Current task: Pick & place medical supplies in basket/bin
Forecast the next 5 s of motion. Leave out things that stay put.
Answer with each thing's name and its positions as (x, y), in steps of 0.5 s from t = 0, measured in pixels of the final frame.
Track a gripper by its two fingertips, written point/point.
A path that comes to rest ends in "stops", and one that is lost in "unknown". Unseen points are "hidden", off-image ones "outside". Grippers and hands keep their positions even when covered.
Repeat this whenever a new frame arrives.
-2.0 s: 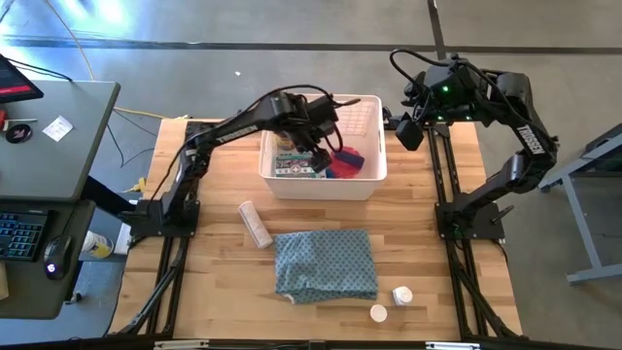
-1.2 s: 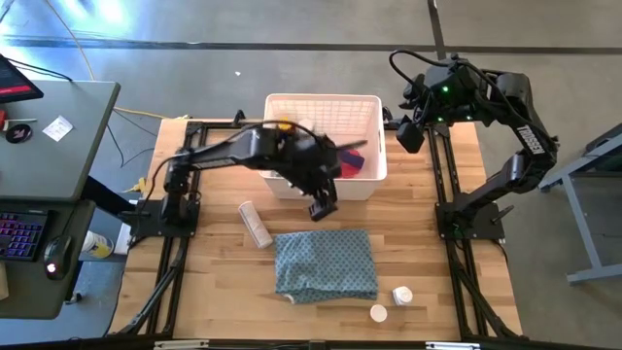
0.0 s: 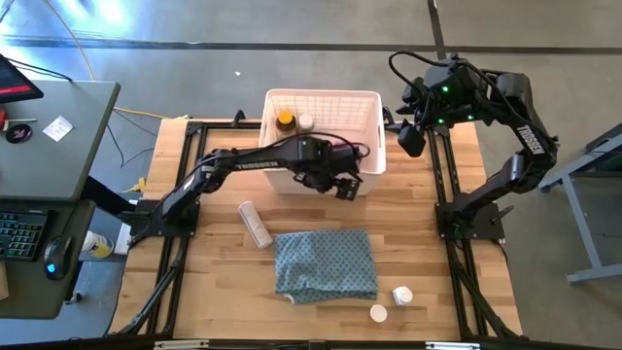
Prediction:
robot's left gripper: (322, 186)/(341, 192) (324, 185)/(344, 191) (328, 187)/(348, 193) (334, 202)/(353, 208) (344, 206)/(362, 212) (342, 197)/(358, 204) (359, 182)/(371, 192) (354, 173)/(363, 192) (337, 195)/(338, 217) (317, 205)/(317, 228) (313, 207)/(313, 230)
robot's right gripper: (388, 129)/(395, 114) (388, 129)/(395, 114) (388, 133)/(394, 118) (390, 135)/(396, 120) (392, 139)/(398, 125) (407, 149)/(409, 136) (404, 192)/(405, 177) (404, 237)/(412, 227) (401, 279)/(413, 271) (398, 297)/(413, 290) (399, 293)/(413, 285)

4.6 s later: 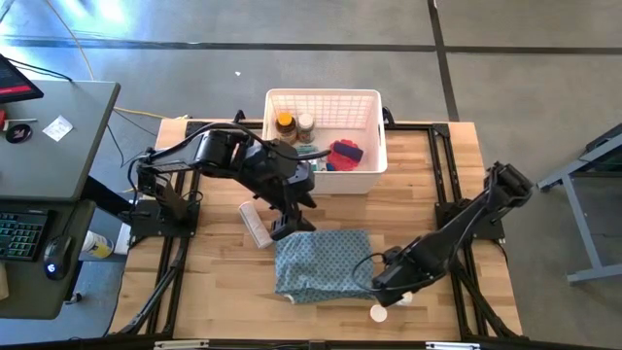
white medicine bottle with blue label: (402, 296) (402, 296) (402, 296) hidden hidden hidden hidden hidden hidden (351, 250) (322, 190)
robot's left gripper: (314, 207)/(315, 230) (313, 207)/(313, 230) (314, 207)/(313, 230) (312, 206)/(311, 230) (309, 206)/(309, 230) (309, 206)/(309, 230) (309, 206)/(309, 230) (309, 207)/(308, 230) (308, 207)/(307, 230) (295, 190)/(295, 215) (276, 167)/(278, 193)
robot's right gripper: (397, 297)/(411, 290) (399, 292)/(413, 285) (398, 289)/(413, 282) (395, 291)/(409, 284) (399, 303)/(413, 295) (398, 305)/(411, 297) (394, 309)/(407, 301) (396, 310)/(405, 304) (399, 301)/(408, 296) (356, 254)/(364, 251) (325, 196)/(330, 192)

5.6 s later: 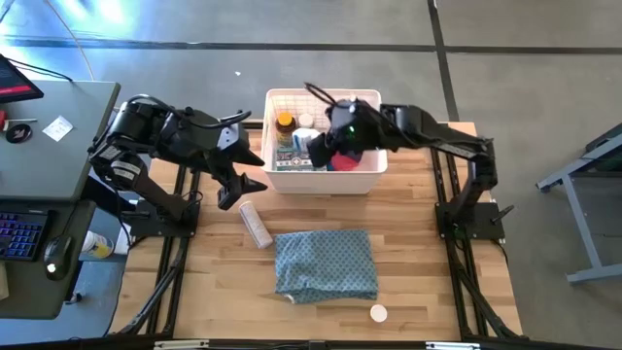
white medicine bottle with blue label: (308, 140) (326, 121) hidden (326, 129) (324, 133) (323, 136) (323, 138) (323, 137) (323, 136) hidden hidden
robot's left gripper: (263, 164)/(267, 187) (262, 151)/(269, 174) (262, 120)/(276, 141) (255, 101)/(271, 124) (223, 76)/(237, 100) (211, 83)/(223, 107) (210, 82)/(222, 107) (209, 83)/(222, 105) (207, 79)/(221, 101) (212, 80)/(227, 102) (213, 82)/(227, 105)
robot's right gripper: (311, 146)/(319, 141) (331, 121)/(340, 116) (333, 127)/(340, 122) (328, 132)/(336, 128) (324, 134)/(333, 132) (322, 136)/(331, 135) (320, 135)/(332, 133) (320, 138)/(332, 134) (321, 127)/(333, 124) (326, 150)/(333, 147) (326, 143)/(327, 142)

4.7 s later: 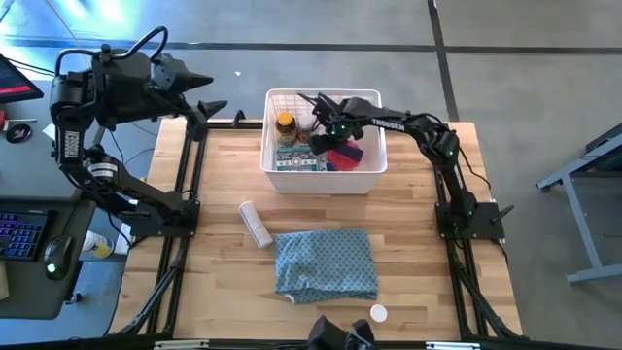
robot's left gripper: (213, 80)/(228, 102) (212, 84)/(227, 106) (211, 87)/(226, 108) (211, 87)/(226, 108) (223, 87)/(236, 111) (230, 89)/(241, 114) (238, 102)/(246, 127) (247, 116)/(253, 140) (250, 121)/(255, 145) stops
robot's right gripper: (326, 149)/(329, 148) (326, 137)/(327, 136) (326, 135)/(327, 135) (325, 129)/(326, 129) (331, 178)/(332, 178) (365, 265)/(369, 263) (364, 305)/(380, 302) (365, 317)/(384, 313) (371, 317)/(391, 312) (367, 320)/(386, 315) (367, 319)/(385, 315)

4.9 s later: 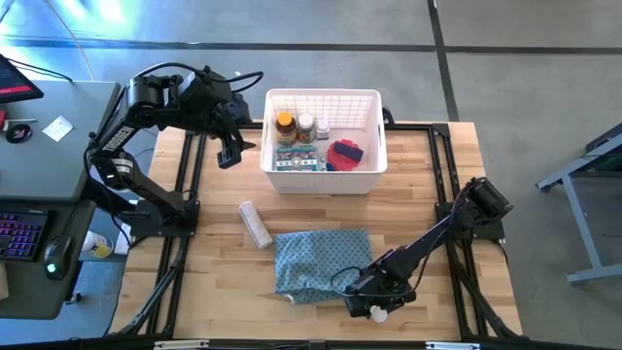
orange pill bottle with white cap: (378, 313) (369, 291) (359, 268) (332, 208) (315, 135) hidden hidden hidden hidden hidden (335, 130)
robot's left gripper: (250, 122)/(255, 146) (250, 121)/(254, 146) (251, 121)/(255, 145) (249, 118)/(254, 142) (246, 113)/(253, 137) (244, 112)/(251, 136) (239, 110)/(247, 135) (237, 111)/(246, 134) (232, 114)/(242, 135) stops
robot's right gripper: (367, 319)/(385, 314) (371, 322)/(384, 318) (368, 308)/(381, 306) (329, 213)/(337, 216) (318, 122)/(329, 123) (327, 130)/(338, 129) (332, 135)/(344, 134) (335, 139)/(346, 138) (331, 138)/(342, 137) (331, 137)/(342, 135) (327, 134)/(342, 129)

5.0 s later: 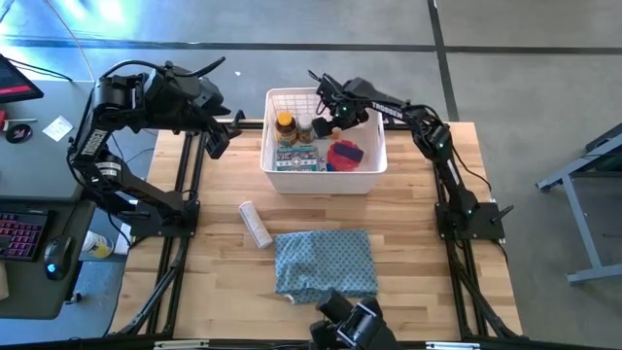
white wrapped bandage roll: (256, 225) (256, 225) (256, 225) (256, 225) (256, 225) (251, 223) (261, 200) (283, 163) (306, 125) (324, 123) (342, 129)
robot's left gripper: (229, 112)/(241, 132) (228, 115)/(243, 130) (234, 167)/(253, 174) (227, 209)/(249, 208) (243, 231)/(263, 226) (244, 233)/(262, 226) (253, 232)/(260, 230) (290, 242)/(297, 241) (311, 146)/(317, 146) (338, 116)/(344, 115) (344, 136)/(350, 135)
robot's right gripper: (327, 134)/(342, 129) (321, 120)/(335, 114) (331, 106)/(344, 93) (359, 122)/(369, 107) (370, 130)/(380, 118) (374, 128)/(384, 118) (374, 129)/(382, 121) (388, 125)/(394, 118) (389, 124)/(396, 116) (390, 118)/(398, 112) (391, 115)/(401, 114)

